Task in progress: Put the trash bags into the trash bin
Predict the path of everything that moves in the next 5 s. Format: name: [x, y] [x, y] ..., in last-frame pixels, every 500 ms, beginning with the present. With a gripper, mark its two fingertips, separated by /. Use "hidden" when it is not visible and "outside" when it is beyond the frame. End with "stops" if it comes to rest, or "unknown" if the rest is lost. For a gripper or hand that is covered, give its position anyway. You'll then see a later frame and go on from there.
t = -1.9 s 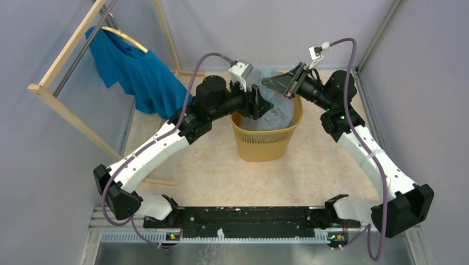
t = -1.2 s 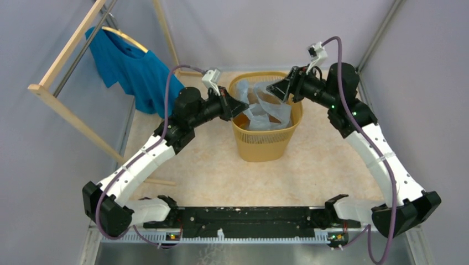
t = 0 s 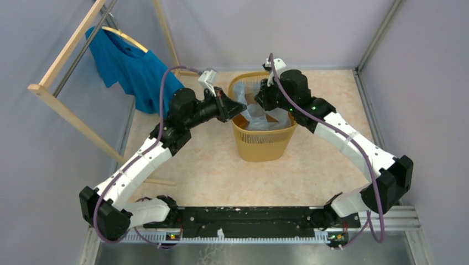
robot's left gripper: [246, 106]/[246, 106] [235, 107]/[235, 107] [220, 114]/[220, 114] [213, 125]/[213, 125] [215, 127]/[215, 127] [217, 128]/[217, 128] [215, 128]/[225, 129] [219, 121]/[234, 123] [222, 118]/[232, 119] [220, 126]/[220, 126] [216, 134]/[216, 134]
robot's right gripper: [255, 98]/[256, 97] [290, 89]/[290, 89] [317, 105]/[317, 105] [321, 115]/[324, 115] [299, 114]/[314, 120] [293, 107]/[307, 114] [300, 107]/[300, 107] [296, 107]/[296, 107] [299, 107]/[299, 107] [314, 120]/[314, 120] [312, 127]/[312, 127]

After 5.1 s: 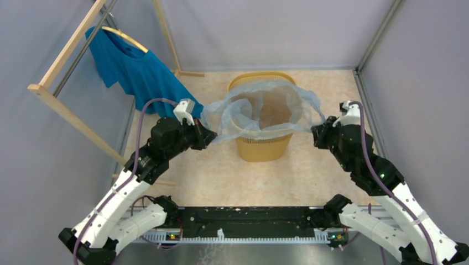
robot's left gripper: [216, 134]/[216, 134] [219, 136]/[223, 136] [194, 119]/[215, 124] [212, 93]/[232, 104] [209, 85]/[222, 91] [220, 79]/[226, 80] [220, 76]/[224, 76] [223, 79]/[225, 80] [225, 100]/[226, 99] [224, 103]/[227, 102] [208, 101]/[227, 102]
robot's right gripper: [313, 127]/[313, 127] [300, 133]/[306, 133] [312, 118]/[331, 115] [289, 96]/[306, 89] [297, 86]/[299, 85] [299, 75]/[299, 75] [297, 71]/[299, 71] [298, 80]/[299, 79] [295, 80]/[295, 80] [292, 96]/[292, 96] [313, 85]/[322, 88]

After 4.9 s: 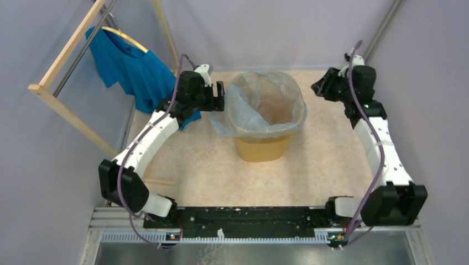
robot's left gripper: [210, 102]/[228, 103] [210, 121]/[225, 122] [225, 134]/[227, 134] [223, 137]/[227, 137] [222, 137]/[227, 137] stops
robot's right gripper: [312, 86]/[319, 88] [298, 108]/[305, 110] [293, 122]/[293, 122] [300, 116]/[306, 118] [288, 65]/[306, 63] [252, 106]/[265, 99] [253, 86]/[258, 85] [255, 106]/[270, 99] [240, 129]/[254, 121] [250, 118]/[267, 111] [248, 126]/[265, 119]

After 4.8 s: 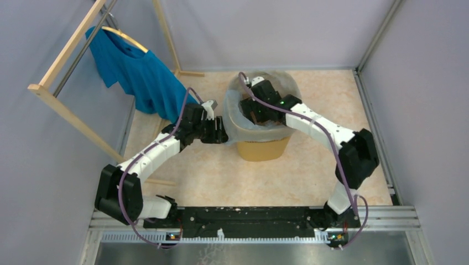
translucent blue trash bag: [262, 107] [262, 107] [262, 107] [264, 107] [274, 105] [286, 100] [291, 96] [291, 94] [310, 83] [344, 67] [350, 63]
yellow trash bin: [263, 116] [264, 117] [264, 117] [264, 117] [274, 114] [286, 106] [291, 103] [291, 102] [310, 92] [341, 77] [348, 74]
robot's left gripper: [220, 139]/[230, 139] [219, 139]/[230, 139] [218, 139]/[231, 140] [209, 135]/[226, 136] [226, 137]/[239, 137] [258, 123]/[273, 126] [213, 124]/[231, 132] [175, 122]/[198, 127] [187, 125]/[209, 133] [190, 127]/[211, 135] [192, 127]/[213, 136]
robot's right gripper: [250, 120]/[267, 112] [247, 128]/[263, 121] [249, 117]/[268, 110] [254, 102]/[275, 94] [288, 106]/[312, 94] [295, 124]/[318, 112] [246, 144]/[260, 128] [235, 152]/[251, 140] [260, 128]/[278, 119] [284, 104]/[302, 99] [284, 88]/[302, 83]

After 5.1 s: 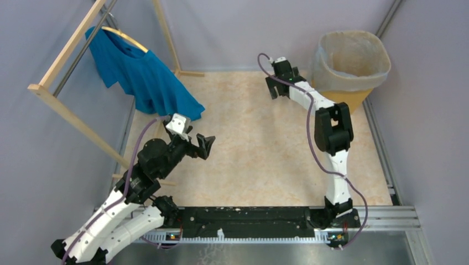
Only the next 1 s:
robot's left gripper: [193, 127]/[214, 136] [195, 124]/[216, 132] [177, 94]/[201, 101]
robot's right gripper: [277, 94]/[295, 87] [261, 108]/[282, 99] [327, 104]/[354, 96]

